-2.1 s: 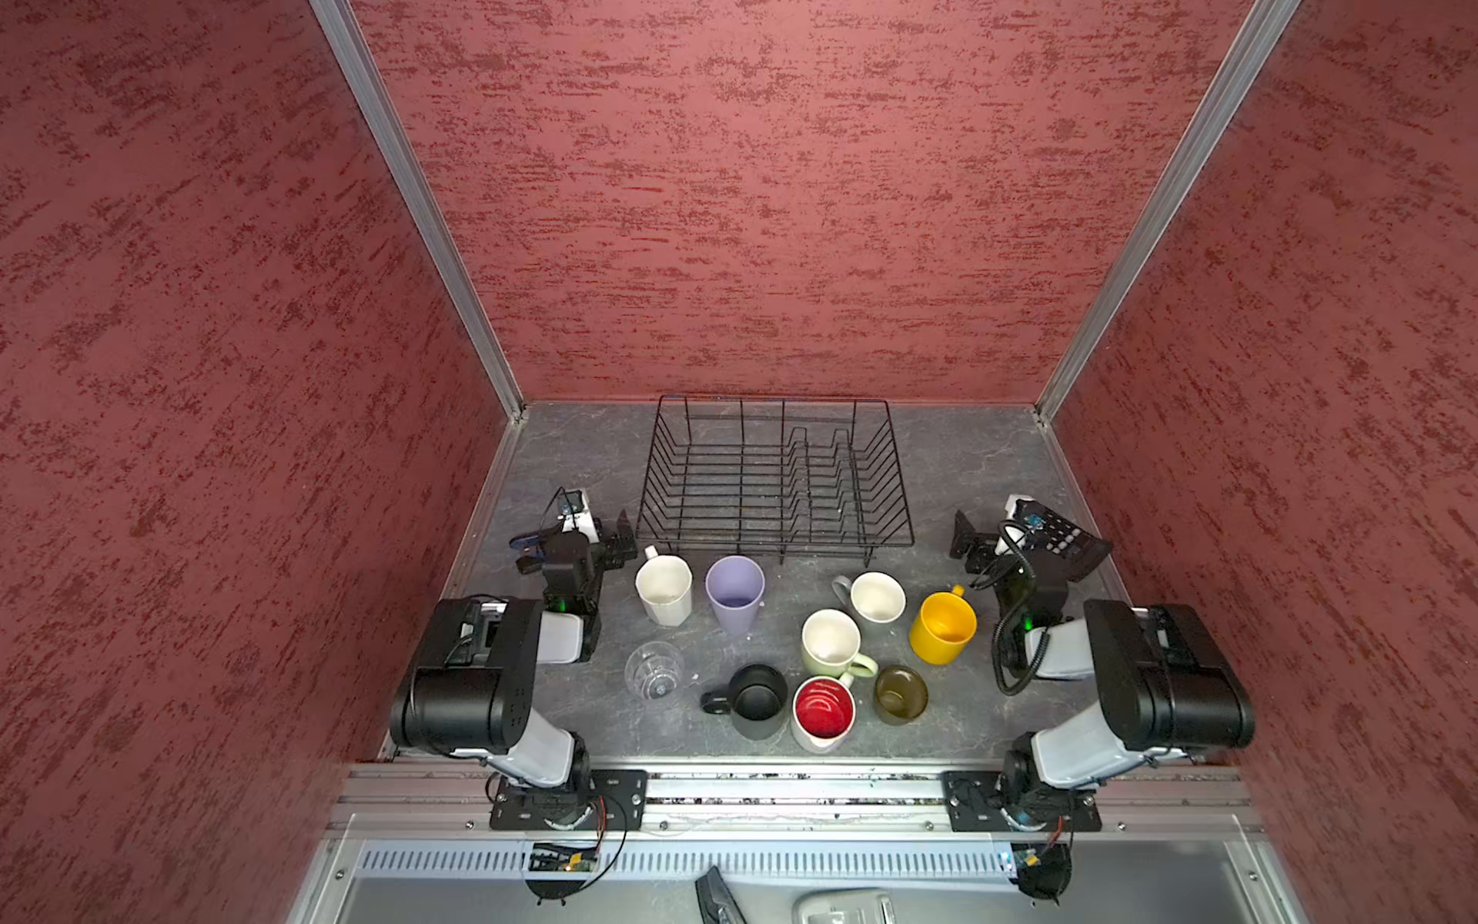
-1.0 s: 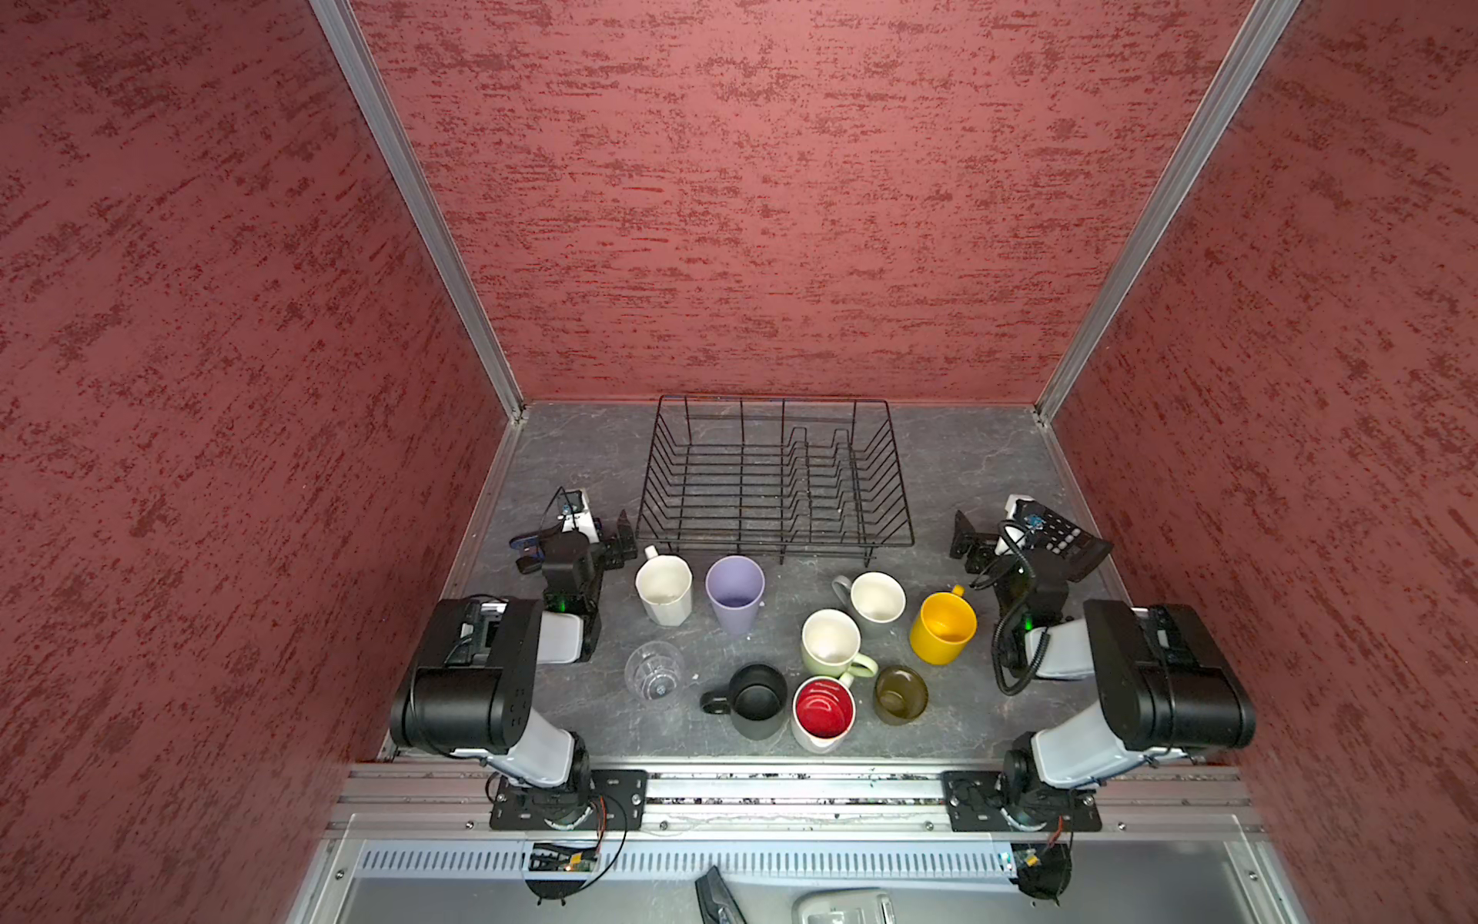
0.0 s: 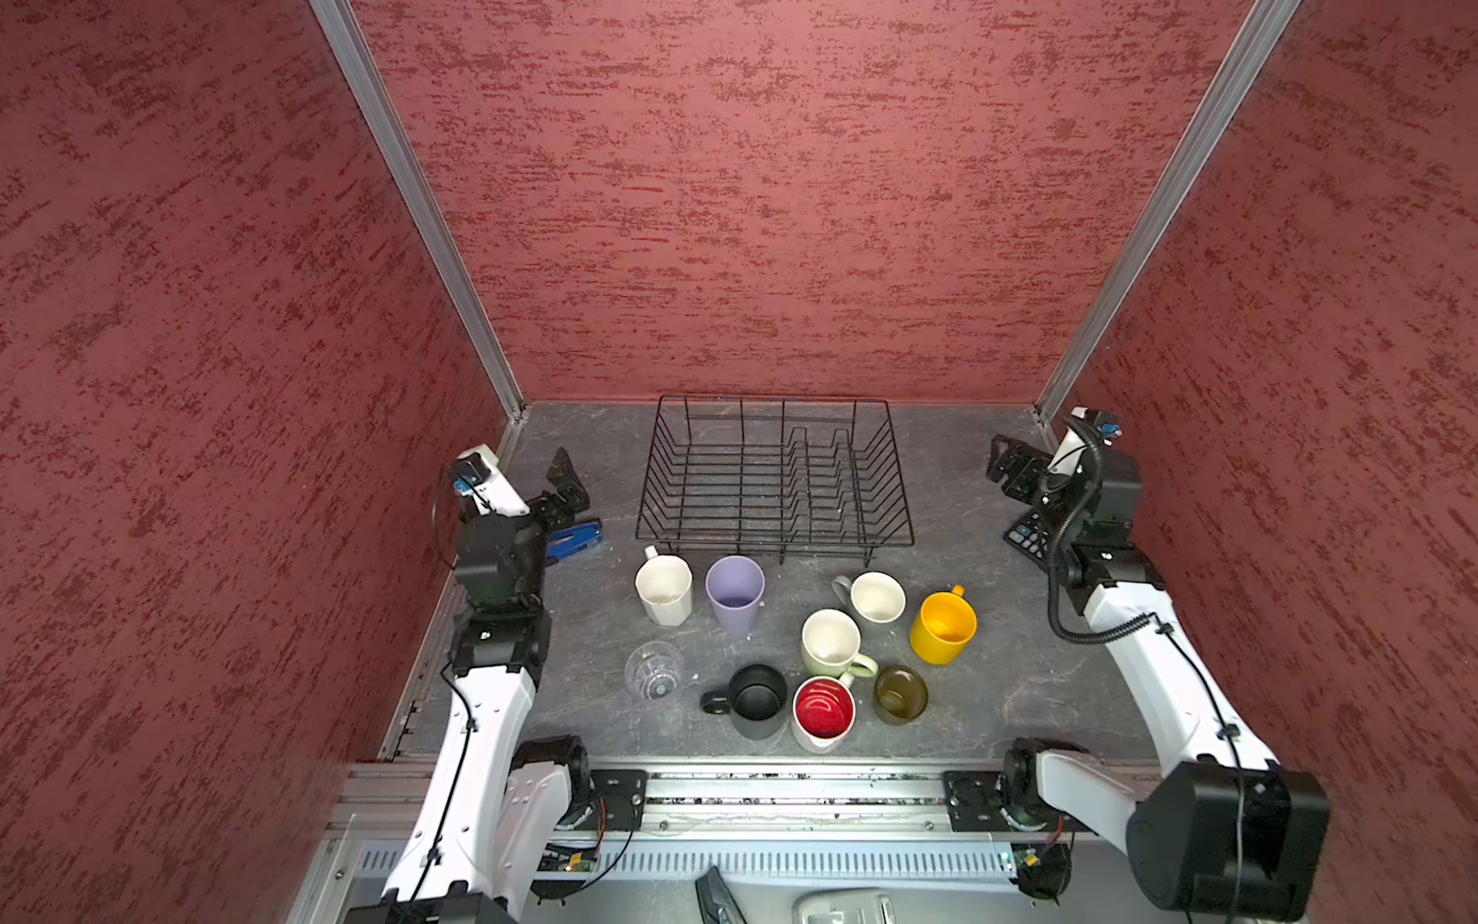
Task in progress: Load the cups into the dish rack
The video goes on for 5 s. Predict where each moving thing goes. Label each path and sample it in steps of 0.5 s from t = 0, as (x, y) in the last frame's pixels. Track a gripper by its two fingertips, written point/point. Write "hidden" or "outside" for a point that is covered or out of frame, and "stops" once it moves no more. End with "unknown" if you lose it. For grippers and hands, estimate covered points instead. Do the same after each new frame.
yellow mug: (942, 626) (942, 626) (942, 623) (941, 616) (940, 608) (953, 561) (975, 486) (898, 433) (810, 426) (778, 433) (767, 438)
robot's left gripper: (502, 476)/(564, 453) (526, 438)/(586, 426) (525, 444)/(583, 433) (513, 447)/(573, 435) (513, 448)/(573, 436) (512, 449)/(572, 437) (519, 450)/(573, 434) (630, 441)/(644, 420) (731, 446)/(733, 430) (749, 442)/(740, 422) (762, 449)/(754, 432)
robot's right gripper: (997, 437)/(1044, 458) (987, 552)/(1022, 568) (966, 614)/(996, 628) (960, 614)/(987, 625) (958, 608)/(971, 613) (972, 605)/(977, 606) (1003, 508)/(1007, 510) (926, 439)/(928, 440) (833, 424)/(835, 424) (797, 435)/(799, 435) (789, 439)/(790, 438)

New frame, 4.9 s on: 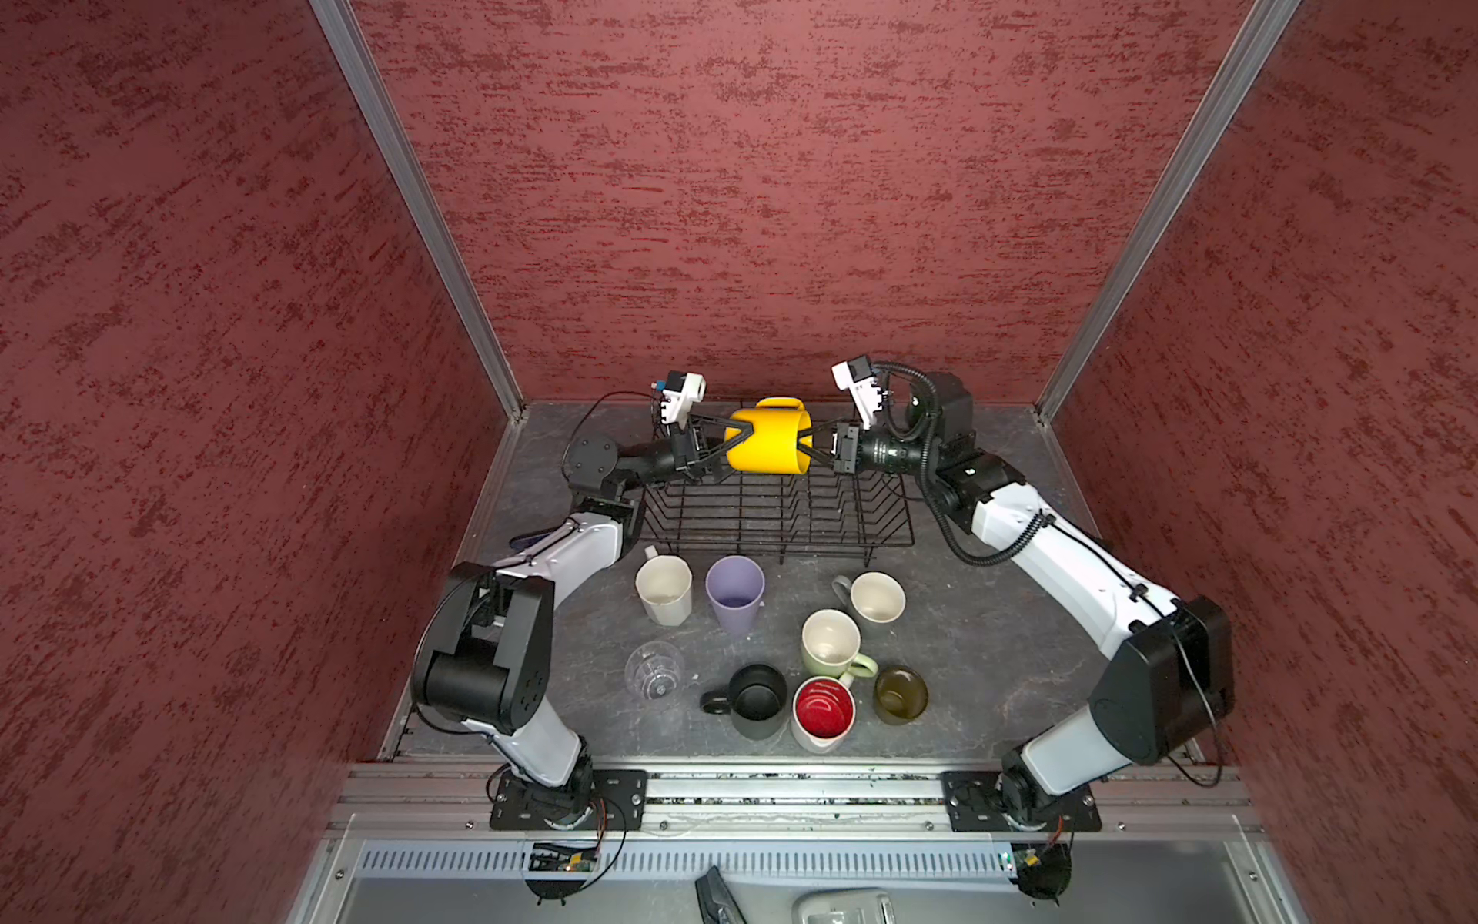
yellow mug: (769, 437) (760, 444) (755, 448) (750, 446) (739, 437) (711, 417) (700, 439) (702, 427) (697, 434) stops
robot's left gripper: (760, 448)/(752, 430) (771, 458)/(764, 442) (775, 465)/(769, 450) (775, 465)/(770, 450) (757, 454)/(758, 440) (697, 432)/(733, 418) (672, 448)/(721, 442) (676, 427)/(723, 428) (674, 437)/(718, 439) stops
robot's right gripper: (790, 439)/(791, 439) (781, 443)/(782, 443) (775, 448)/(776, 447) (773, 446)/(774, 445) (800, 422)/(821, 420) (886, 414)/(929, 422) (888, 423)/(932, 432) (889, 427)/(934, 434) (887, 435)/(933, 443) (885, 442)/(930, 452) (889, 449)/(934, 461)

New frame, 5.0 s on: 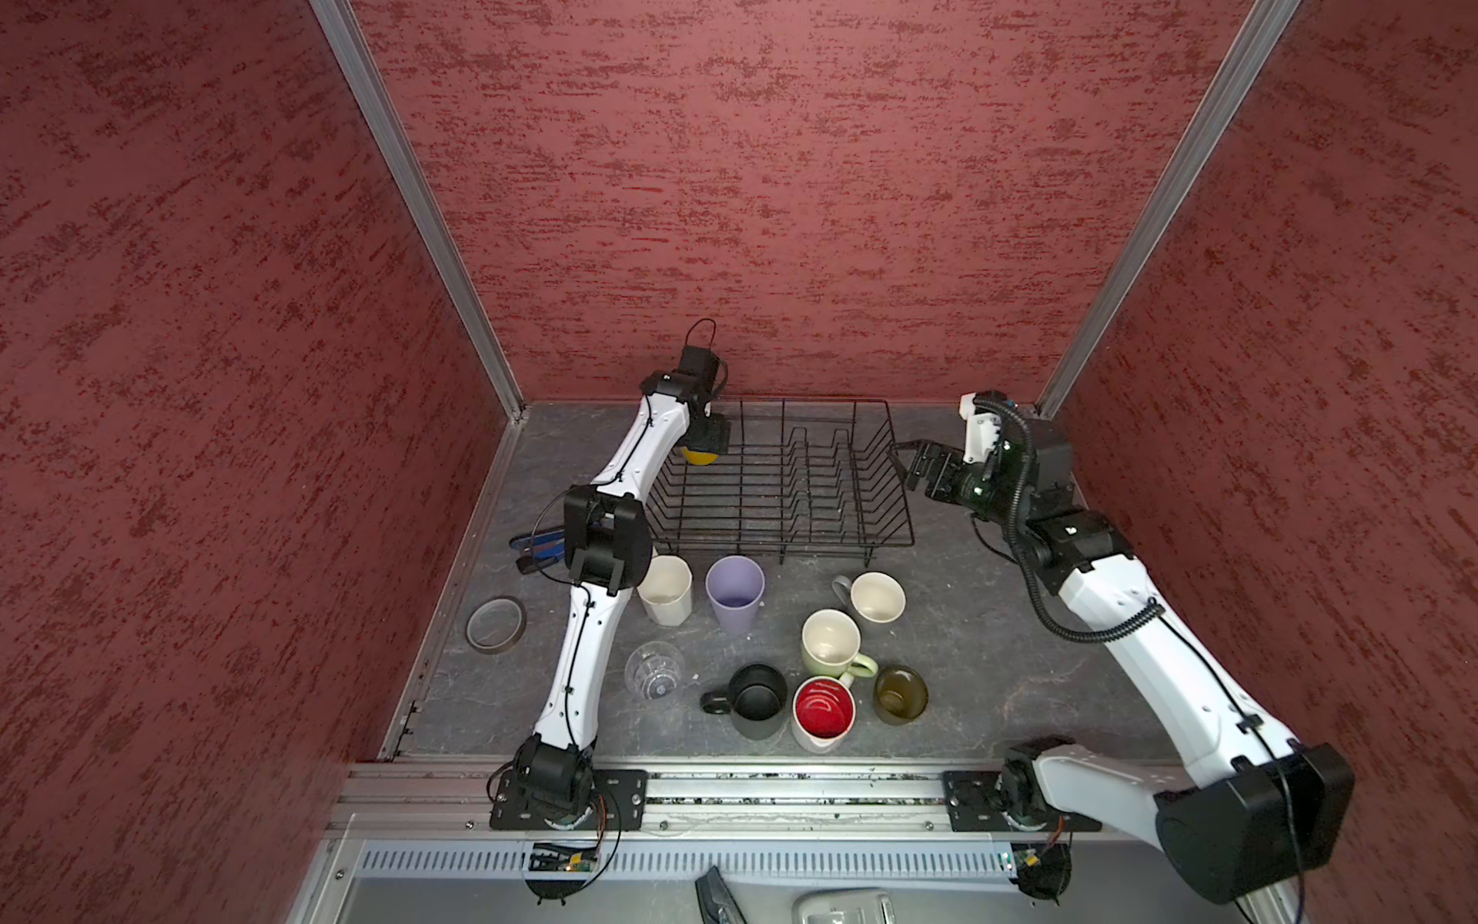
grey mug with cream interior: (873, 601) (873, 601) (873, 601) (873, 601) (873, 601) (873, 601) (873, 601) (874, 601) (878, 601) (889, 596) (924, 573)
robot's left gripper: (678, 441)/(719, 446) (674, 447)/(715, 452) (675, 447)/(715, 452) (675, 446)/(721, 450) (665, 397)/(719, 398) (657, 386)/(718, 385) (622, 419)/(682, 410) (604, 426)/(659, 409) (598, 427)/(651, 408) (598, 428)/(649, 407) (592, 427)/(638, 402)
robot's right gripper: (889, 449)/(934, 461) (890, 457)/(934, 470) (890, 457)/(934, 471) (890, 458)/(934, 471) (897, 493)/(940, 505) (911, 572)/(946, 582) (894, 601)/(924, 609) (882, 604)/(905, 608) (888, 601)/(897, 602) (909, 610)/(913, 610) (951, 579)/(955, 580)

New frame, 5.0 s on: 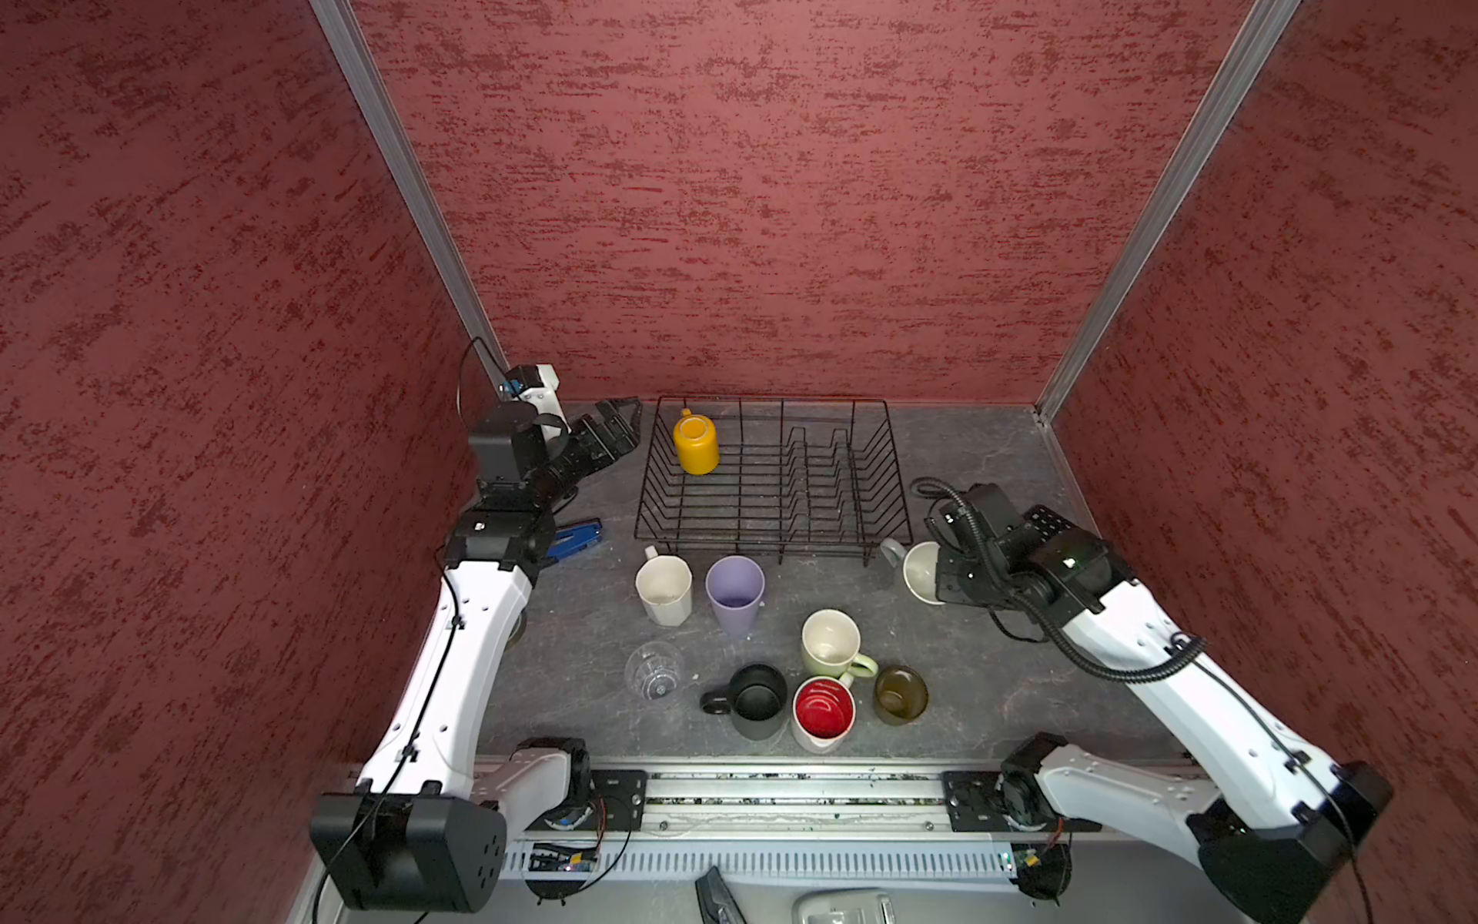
grey mug with cream interior: (924, 573) (871, 501) (804, 439) (781, 434) (776, 437) (764, 442) stops
robot's left gripper: (592, 427)/(638, 402) (597, 428)/(631, 405) (655, 434)/(675, 429) (717, 447)/(728, 464) (738, 441)/(743, 470) (750, 437)/(755, 464) (760, 435)/(764, 465) stops
robot's right gripper: (951, 579)/(955, 580) (895, 507)/(899, 508) (827, 449)/(829, 450) (804, 442)/(805, 443) (796, 445)/(797, 446) (784, 453)/(784, 455) (772, 454)/(772, 455) (770, 455)/(770, 457) (769, 457)/(769, 458) (769, 455)/(768, 457) (775, 446)/(774, 451)

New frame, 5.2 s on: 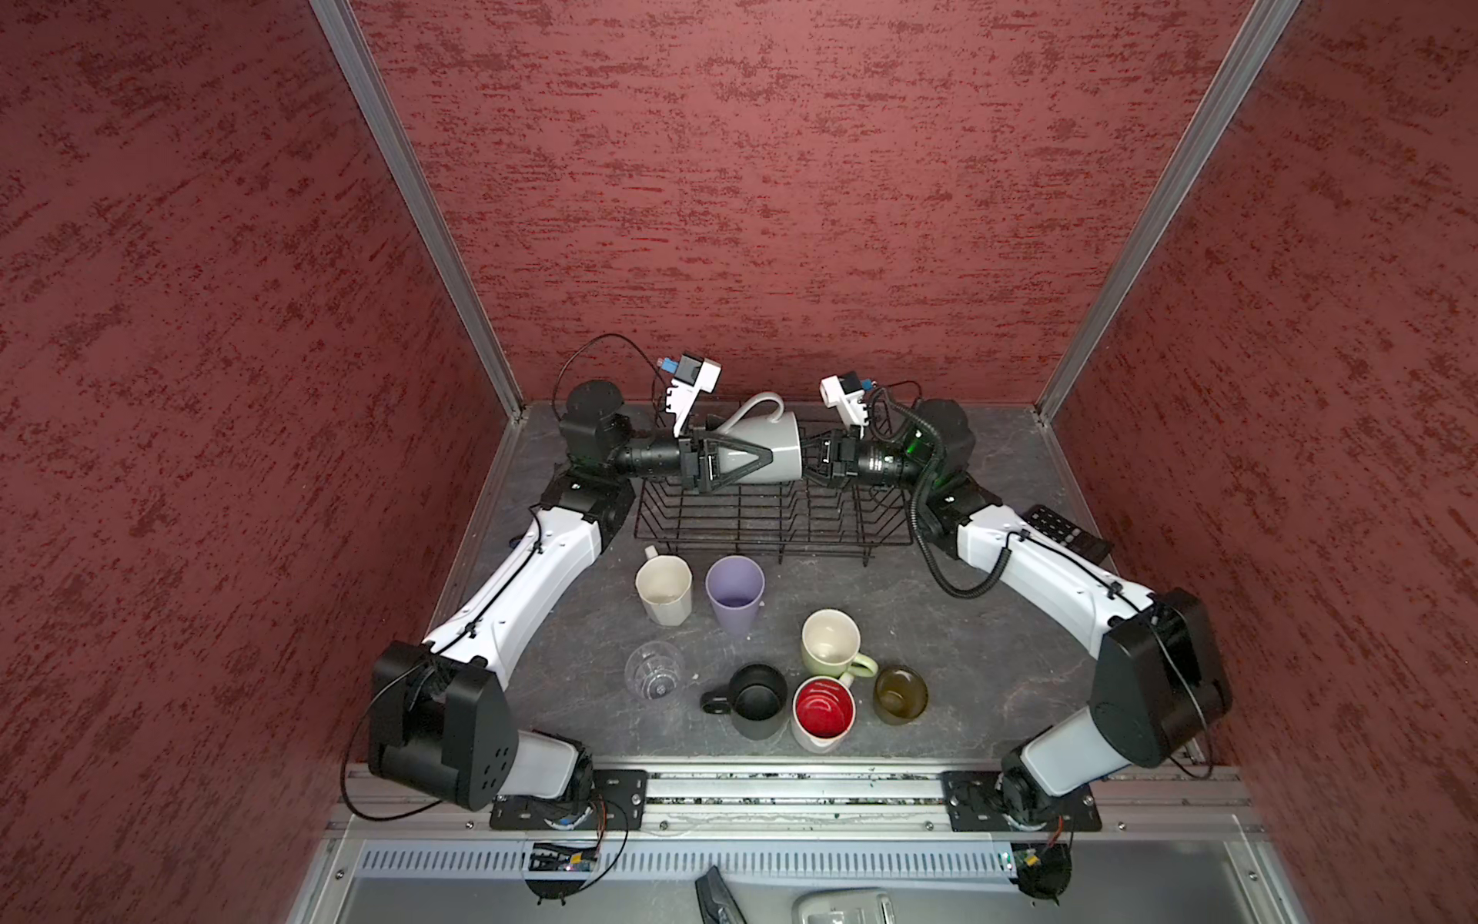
grey mug with cream interior: (757, 444) (757, 444) (757, 444) (758, 443) (759, 440) (761, 441) (764, 447) (762, 415) (762, 406) (754, 414) (748, 424)
robot's left gripper: (767, 437)/(770, 456) (768, 437)/(772, 456) (768, 432)/(774, 456) (769, 429)/(775, 456) (772, 430)/(776, 457) (774, 433)/(777, 455) (776, 438)/(779, 458) (762, 415)/(777, 427) (742, 407)/(778, 403) (738, 417)/(780, 421) (726, 425)/(768, 433)
robot's right gripper: (776, 448)/(775, 449) (776, 450)/(776, 451) (776, 452)/(776, 453) (776, 451)/(776, 452) (776, 450)/(776, 452) (777, 449)/(776, 451) (777, 446)/(777, 452) (842, 427)/(850, 442) (885, 437)/(922, 455) (880, 455)/(918, 473) (873, 474)/(909, 493)

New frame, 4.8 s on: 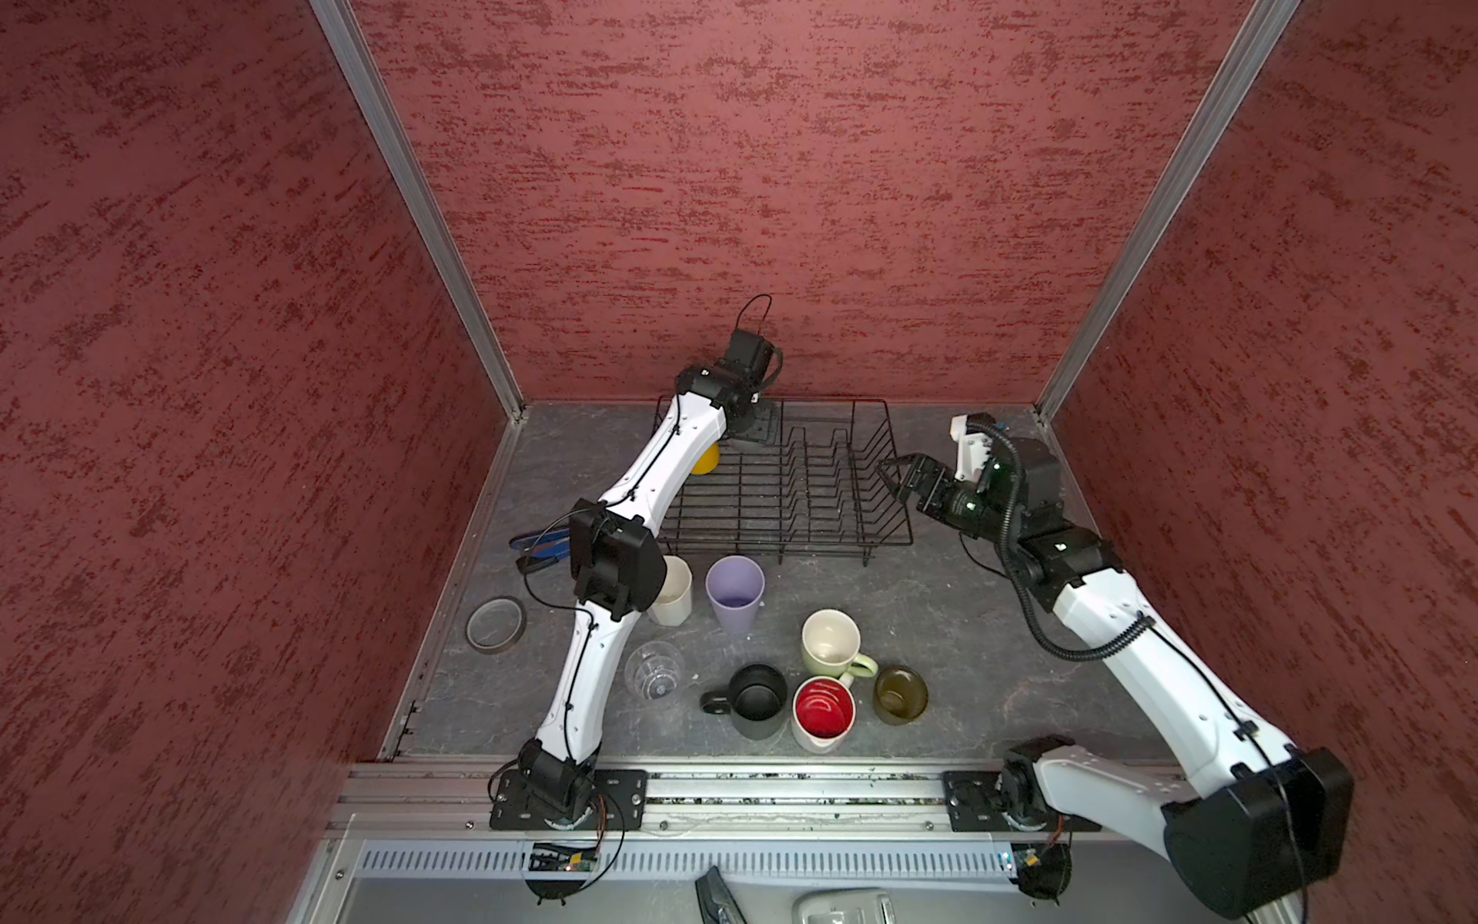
robot's left gripper: (725, 423)/(767, 429) (731, 431)/(771, 439) (725, 443)/(764, 450) (725, 449)/(764, 455) (726, 454)/(764, 461) (725, 453)/(765, 460) (723, 449)/(769, 458) (731, 431)/(779, 439) (716, 389)/(772, 393) (668, 383)/(728, 377) (619, 398)/(673, 379)
robot's right gripper: (875, 467)/(913, 485) (871, 474)/(906, 495) (869, 476)/(902, 498) (868, 476)/(899, 499) (867, 474)/(897, 498) (866, 474)/(895, 498) (865, 474)/(893, 498) (870, 480)/(902, 497) (857, 536)/(887, 541) (857, 606)/(884, 606) (839, 640)/(863, 636)

